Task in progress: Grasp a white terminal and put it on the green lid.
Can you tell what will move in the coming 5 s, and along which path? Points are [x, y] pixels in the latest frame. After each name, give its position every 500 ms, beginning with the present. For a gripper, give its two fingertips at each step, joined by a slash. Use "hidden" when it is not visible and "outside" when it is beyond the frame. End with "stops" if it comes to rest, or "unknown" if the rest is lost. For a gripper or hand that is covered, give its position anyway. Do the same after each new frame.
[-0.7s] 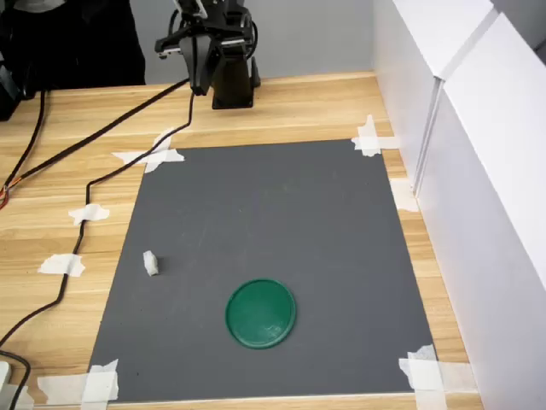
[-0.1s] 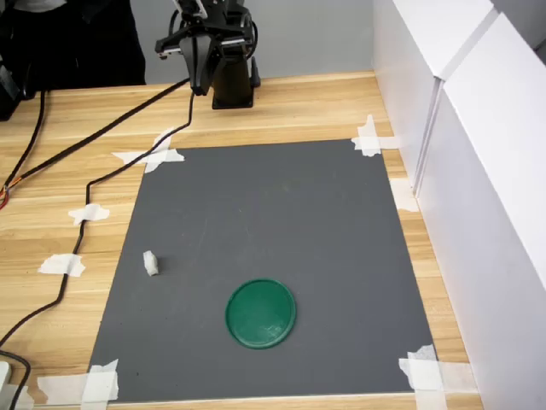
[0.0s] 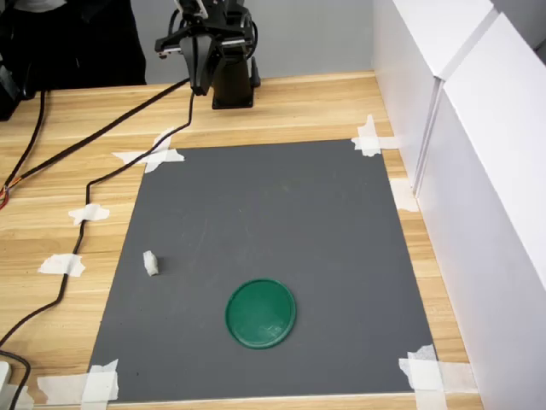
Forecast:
white terminal block: [151, 263] [151, 263] [151, 263] [151, 263] [151, 263] [151, 263] [151, 263] [151, 263] [151, 263] [153, 262] [179, 263]
gripper: [201, 94]/[201, 94] [200, 93]/[200, 93] [203, 89]/[203, 89] [188, 63]/[188, 63] [183, 79]/[183, 79] [188, 132]/[165, 135] [165, 200]/[127, 208] [172, 246]/[138, 257] [171, 257]/[138, 269] [166, 259]/[140, 268] [175, 258]/[166, 261]

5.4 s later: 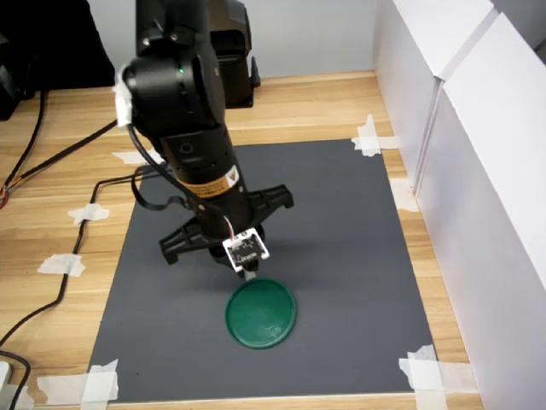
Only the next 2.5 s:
white terminal block: [247, 268] [250, 292] [251, 302] stops
gripper: [249, 265]/[241, 269] [256, 296]/[248, 299] [259, 295]/[242, 302] [265, 285]/[230, 298] [243, 179]/[202, 190] [213, 95]/[179, 96]

